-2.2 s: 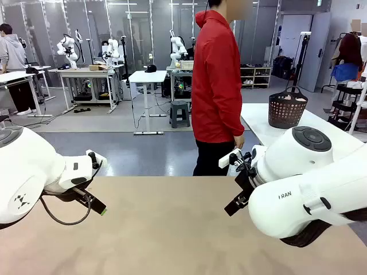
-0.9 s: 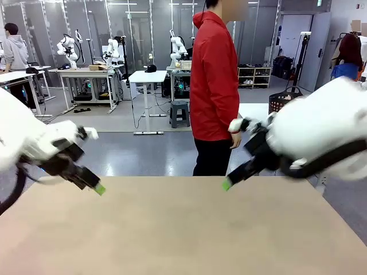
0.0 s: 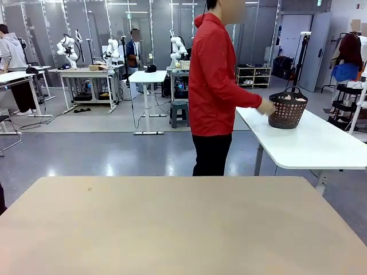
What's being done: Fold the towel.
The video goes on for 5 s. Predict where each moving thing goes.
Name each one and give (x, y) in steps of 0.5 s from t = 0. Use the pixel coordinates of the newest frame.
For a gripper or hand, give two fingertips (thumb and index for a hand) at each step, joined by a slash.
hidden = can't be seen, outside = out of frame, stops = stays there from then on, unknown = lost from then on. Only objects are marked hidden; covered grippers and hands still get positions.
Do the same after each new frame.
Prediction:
black perforated basket: (287, 110) (285, 109) (269, 109) (263, 122) (268, 145) (273, 168) (275, 177) stops
pink towel: (287, 108) (286, 107) (269, 108) (262, 121) (266, 142) (270, 163) (266, 162) (254, 138) (224, 124) (158, 158) (160, 190)
hand on the left: (274, 106)/(275, 111) (283, 96)/(287, 103) (258, 102)/(262, 109) (245, 111)/(251, 115) (250, 123)/(258, 123) (254, 135)/(265, 132) (248, 138)/(270, 137) (233, 116)/(246, 120) (200, 95)/(206, 104) (145, 113)/(150, 126) (171, 140)/(173, 156)
hand on the right: outside (231, 125)/(228, 131) (236, 110)/(238, 114) (248, 108)/(254, 113) (260, 123)/(269, 129) (273, 137)/(285, 145) (279, 143)/(292, 152) (280, 143)/(293, 152) (280, 144)/(294, 152) (285, 141)/(298, 149) (246, 128)/(260, 138)
robot's right gripper: (365, 173)/outside outside stops

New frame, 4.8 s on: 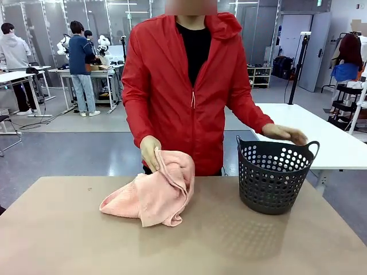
pink towel: (156, 191) (167, 187) (178, 186) (182, 166) (175, 165) (165, 170) (159, 171) (158, 168) (160, 166) (164, 167) (165, 167)
hand on the left: (157, 152)/(159, 168) (191, 123)/(195, 137) (193, 110)/(189, 119) (161, 137)/(156, 151) (126, 145)/(122, 157) (91, 149)/(87, 157) (73, 145)/(75, 150) (77, 132)/(89, 136) (83, 127)/(95, 132) (91, 127)/(103, 131) (95, 125)/(106, 129)
hand on the right: (290, 136)/(304, 144) (182, 116)/(193, 130) (192, 112)/(193, 119) (210, 103)/(209, 107) (208, 111)/(208, 115) (202, 124)/(203, 129) (209, 132)/(208, 137) (226, 131)/(221, 137) (230, 131)/(226, 136) (237, 129)/(231, 137) (239, 121)/(233, 139)
robot's right gripper: outside outside outside outside outside outside outside outside outside outside (343, 96)/(360, 129)

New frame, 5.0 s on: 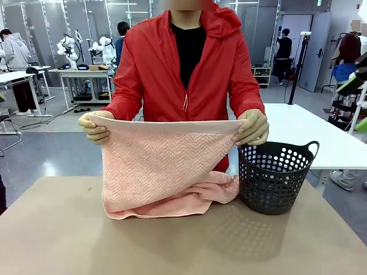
pink towel: (165, 167) (166, 167) (166, 165) (166, 164) (166, 163) (166, 162) (166, 162) (166, 162) (167, 161) (168, 161) (170, 160)
hand on the left: (95, 125)/(106, 129) (100, 123)/(111, 127) (98, 122)/(109, 127) (97, 120)/(107, 126) (95, 119)/(105, 125) (95, 118)/(104, 124) (95, 118)/(105, 123) (95, 118)/(105, 123) (99, 127)/(110, 133) (112, 151)/(121, 161) (124, 174)/(132, 188)
hand on the right: (239, 121)/(233, 139) (241, 120)/(237, 139) (243, 117)/(236, 136) (243, 117)/(237, 134) (243, 117)/(238, 132) (244, 116)/(238, 131) (243, 115)/(238, 130) (243, 114)/(238, 128) (237, 122)/(231, 136) (223, 144)/(214, 158) (209, 166)/(198, 180)
robot's left gripper: outside outside/(2, 106) (17, 120)/(31, 88) (70, 115)/(84, 86) (97, 113)/(109, 87) (113, 125)/(124, 103) (120, 136)/(125, 123) (120, 135)/(122, 128) (121, 132)/(121, 131) stops
robot's right gripper: (343, 96)/(360, 129) (338, 99)/(355, 132) (318, 96)/(335, 128) (256, 89)/(265, 118) (234, 88)/(241, 113) (223, 107)/(229, 129) (218, 122)/(223, 142) (218, 128)/(221, 140) (219, 133)/(219, 135) stops

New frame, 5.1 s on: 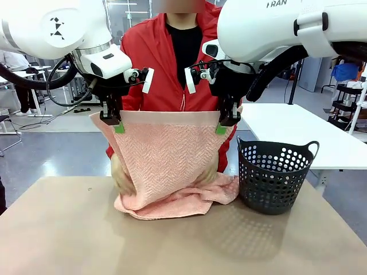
pink towel: (170, 160) (172, 155) (174, 154) (176, 166) (176, 168) (175, 168) (170, 144) (169, 152) stops
hand on the left: (126, 179)/(135, 193) (138, 169)/(148, 180) (148, 160)/(158, 169) outside outside outside (130, 53)/(126, 58) (132, 85)/(127, 89) (120, 91)/(117, 98) (107, 98)/(106, 106) (102, 102)/(102, 111)
hand on the right: (206, 171)/(194, 184) (209, 137)/(201, 147) (211, 111)/(206, 118) outside outside outside (232, 95)/(228, 103) (215, 99)/(205, 108) (224, 101)/(218, 109) (233, 102)/(230, 110) (237, 105)/(235, 113)

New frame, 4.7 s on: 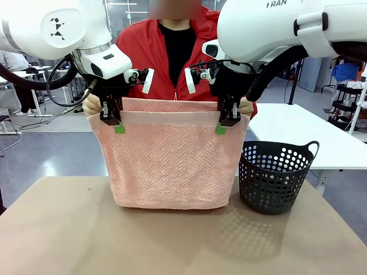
hand on the left: (102, 101)/(102, 109) (102, 103)/(102, 112) (102, 106)/(102, 115) (102, 108)/(102, 117) (101, 108)/(104, 116) (100, 107)/(105, 115) (95, 104)/(104, 111) (92, 102)/(97, 109) (95, 101)/(94, 107) (97, 101)/(91, 107) (97, 101)/(91, 108)
hand on the right: (236, 103)/(235, 111) (237, 106)/(235, 114) (237, 109)/(235, 118) (238, 111)/(235, 121) (239, 111)/(234, 119) (240, 110)/(233, 118) (243, 106)/(236, 115) (245, 104)/(241, 113) (244, 106)/(239, 112) (243, 106)/(237, 113) (242, 106)/(236, 113)
robot's left gripper: (121, 132)/(121, 131) (121, 132)/(121, 131) (121, 132)/(122, 131) (121, 132)/(122, 131) (118, 137)/(123, 122) (115, 114)/(118, 97) (110, 117)/(114, 92) (115, 120)/(119, 96) (126, 126)/(127, 119) (124, 124)/(124, 123) (123, 124)/(124, 123)
robot's right gripper: (219, 133)/(219, 134) (219, 133)/(219, 134) (219, 133)/(219, 134) (219, 133)/(219, 134) (218, 126)/(221, 138) (220, 105)/(224, 122) (221, 92)/(226, 118) (218, 100)/(223, 124) (216, 119)/(217, 127) (217, 121)/(217, 122) (217, 122)/(217, 123)

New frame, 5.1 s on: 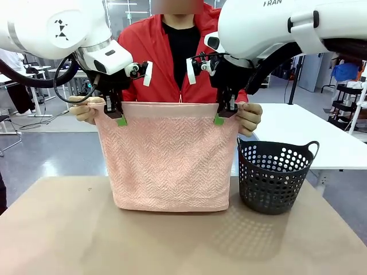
pink towel: (169, 155) (169, 155) (169, 154) (170, 146) (169, 143) (167, 137) (167, 133) (167, 135) (167, 136) (167, 136) (168, 133)
hand on the left: (97, 101)/(91, 108) (109, 153)/(109, 160) (122, 194)/(123, 202) (129, 177)/(131, 185) (129, 162)/(132, 169) (116, 125)/(118, 132) (105, 100)/(107, 107) (104, 102)/(106, 110) (102, 104)/(104, 112) (102, 105)/(104, 113) (102, 103)/(105, 110)
hand on the right: (241, 106)/(236, 113) (228, 154)/(223, 162) (216, 190)/(217, 201) (221, 177)/(220, 186) (225, 165)/(222, 175) (231, 127)/(231, 136) (235, 101)/(237, 109) (236, 103)/(234, 111) stops
robot's right gripper: (217, 123)/(217, 124) (216, 123)/(216, 124) (216, 123)/(216, 124) (216, 123)/(216, 124) (216, 123)/(216, 124) (216, 123)/(216, 124) (216, 123)/(216, 124) (216, 123)/(216, 124) (216, 123)/(216, 123) (216, 123)/(216, 123) (216, 110)/(218, 128)

